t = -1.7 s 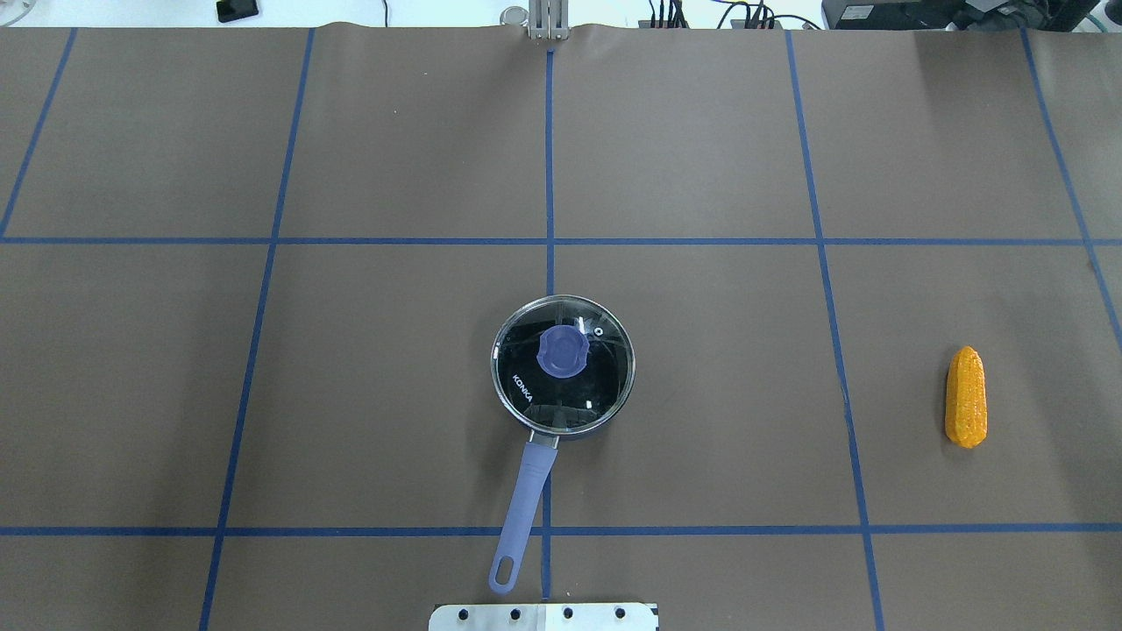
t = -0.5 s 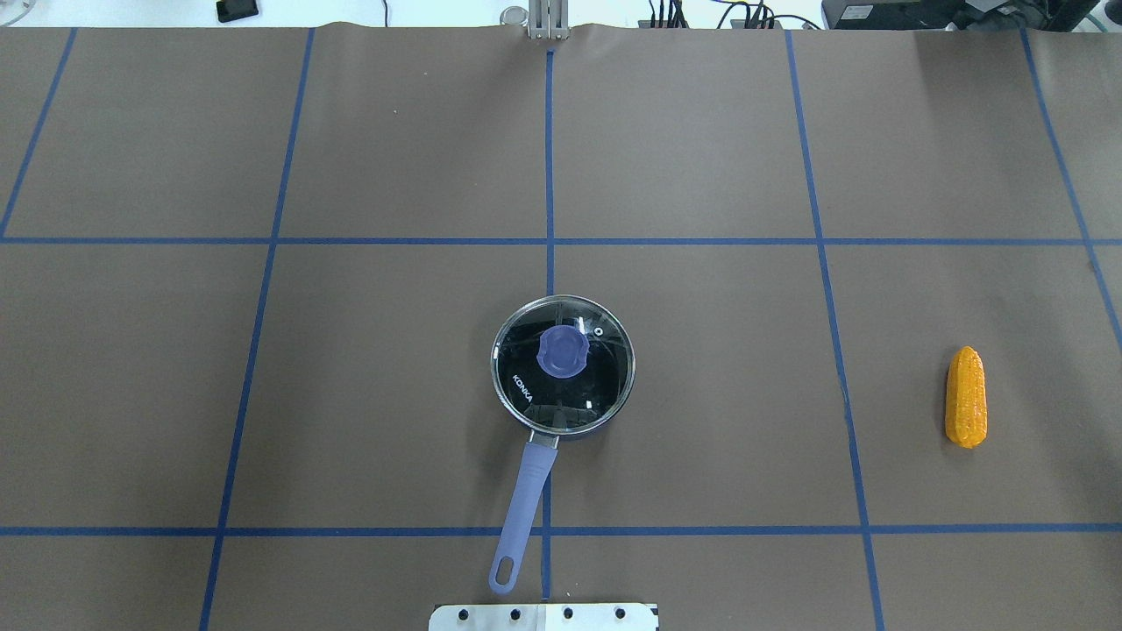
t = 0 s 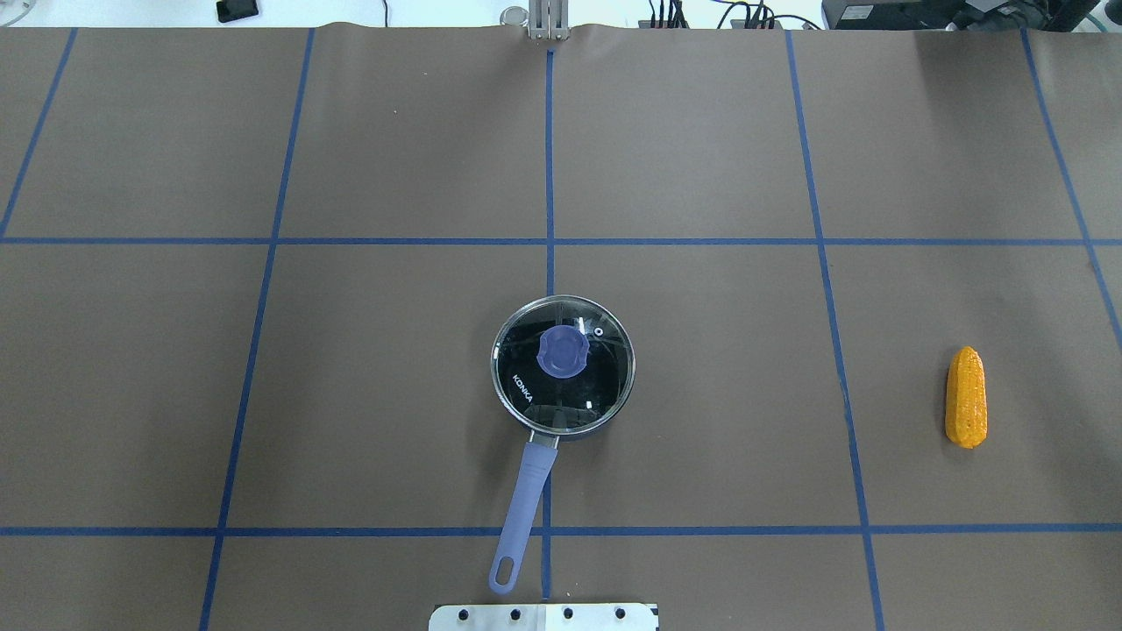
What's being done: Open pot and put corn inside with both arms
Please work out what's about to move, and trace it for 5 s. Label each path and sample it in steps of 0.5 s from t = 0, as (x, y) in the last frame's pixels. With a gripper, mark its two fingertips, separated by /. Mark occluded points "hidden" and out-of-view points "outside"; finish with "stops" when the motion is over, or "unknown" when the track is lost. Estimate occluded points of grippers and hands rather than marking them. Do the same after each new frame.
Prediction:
glass lid with blue knob: (563, 365) (563, 365) (563, 365) (563, 365) (563, 365) (563, 365) (563, 365) (565, 366) (566, 367) (554, 368) (486, 371)
robot's left gripper: outside outside/(32, 212) (171, 212)/(237, 217) (344, 265)/(419, 263) (461, 325)/(539, 327) (511, 328)/(587, 341) (530, 339)/(602, 350) (538, 345)/(602, 353) (546, 349)/(592, 354) (530, 351)/(580, 357) (377, 327)/(427, 341)
robot's right gripper: outside (1119, 206)/outside (1092, 210)/outside (1090, 211)/outside stops

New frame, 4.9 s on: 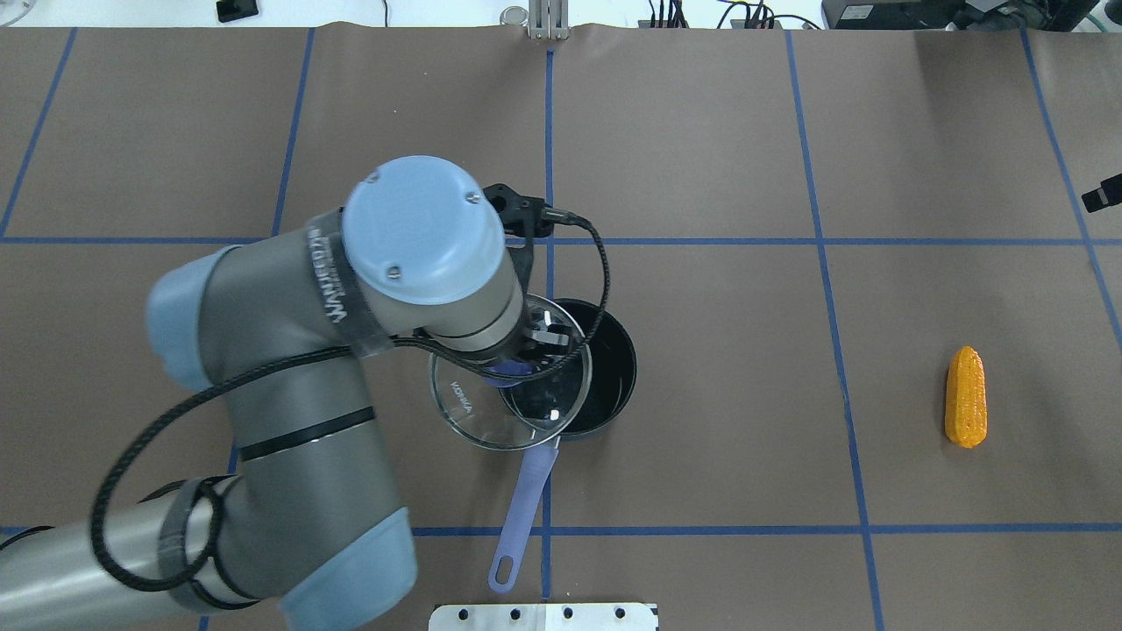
glass lid with blue knob: (510, 370) (330, 375) (151, 380) (86, 382) (93, 386) (102, 384) stops
robot's left gripper: (405, 333)/(456, 346) (191, 302)/(237, 324) (66, 346)/(105, 372) (59, 361)/(93, 385) (66, 366)/(98, 387) (73, 361)/(107, 385) (32, 333)/(84, 364) outside outside stops
robot's right gripper: (1084, 215)/outside (1082, 216)/outside (1082, 217)/outside (1082, 217)/outside (1082, 217)/outside (1082, 218)/outside (1082, 218)/outside (1081, 218)/outside (1023, 222)/(1087, 214) (962, 304)/(1029, 303) (932, 374)/(1000, 372)

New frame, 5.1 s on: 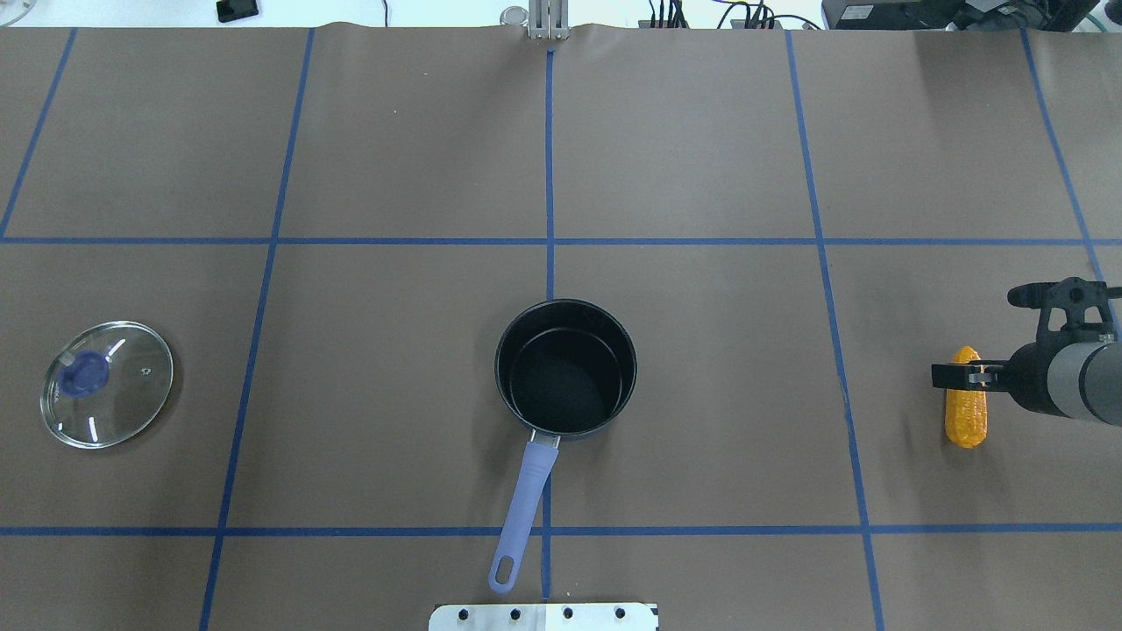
yellow corn cob: (966, 396) (969, 398) (957, 392) (867, 354) (698, 307) (608, 346) (554, 370) stops
robot's right gripper: (932, 378)/(999, 376) (941, 384)/(984, 383) (933, 382)/(960, 381) (796, 308)/(825, 309) (628, 277)/(658, 282) (553, 319)/(593, 329) (549, 291)/(617, 307) (688, 174)/(757, 179) (927, 129)/(992, 117) outside outside

